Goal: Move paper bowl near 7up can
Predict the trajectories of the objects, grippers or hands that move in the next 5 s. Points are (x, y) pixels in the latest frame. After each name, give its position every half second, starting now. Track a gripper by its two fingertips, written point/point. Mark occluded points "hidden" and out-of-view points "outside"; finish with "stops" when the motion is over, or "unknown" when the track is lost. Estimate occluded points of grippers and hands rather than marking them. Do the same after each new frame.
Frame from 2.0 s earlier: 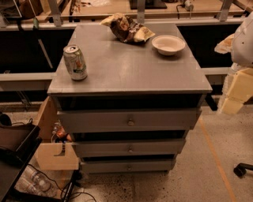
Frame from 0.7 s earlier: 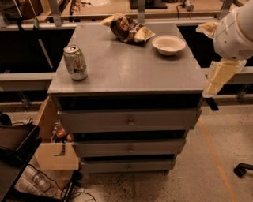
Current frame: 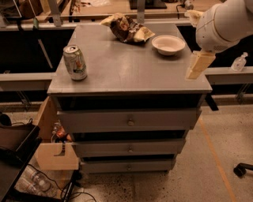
robot gripper: (190, 79)/(185, 14) (188, 79)/(184, 14) (183, 71)/(181, 7) (179, 59)/(179, 0) (179, 51)/(179, 0) (179, 47)/(179, 0) (178, 49)/(179, 0) (179, 50)/(182, 0) (180, 50)/(183, 0) (181, 51)/(185, 0) (186, 52)/(190, 0)

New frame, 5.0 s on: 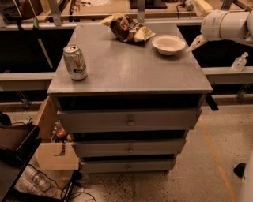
white paper bowl: (168, 45) (168, 45) (168, 45) (168, 45) (168, 45) (167, 44) (162, 40) (162, 33) (162, 33) (156, 28) (147, 27)
robot gripper: (186, 52)/(190, 0) (185, 54)/(189, 1) (183, 56)/(187, 4) (180, 57)/(185, 7) (177, 57)/(181, 13) (173, 52)/(177, 21) (171, 43)/(172, 34) (169, 41)/(170, 38) (169, 41)/(170, 38) (166, 35)/(166, 32) (158, 33)/(158, 29)

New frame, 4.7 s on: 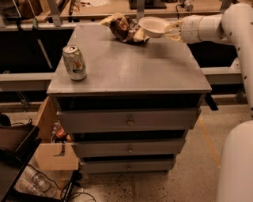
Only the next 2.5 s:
white paper bowl: (155, 27) (144, 28) (128, 39) (113, 60) (108, 68) (107, 70)
robot gripper: (164, 33)/(165, 30) (155, 33)/(155, 29) (140, 42)/(140, 37) (125, 63)/(125, 59) (120, 71)/(120, 66) (119, 73)/(118, 67)

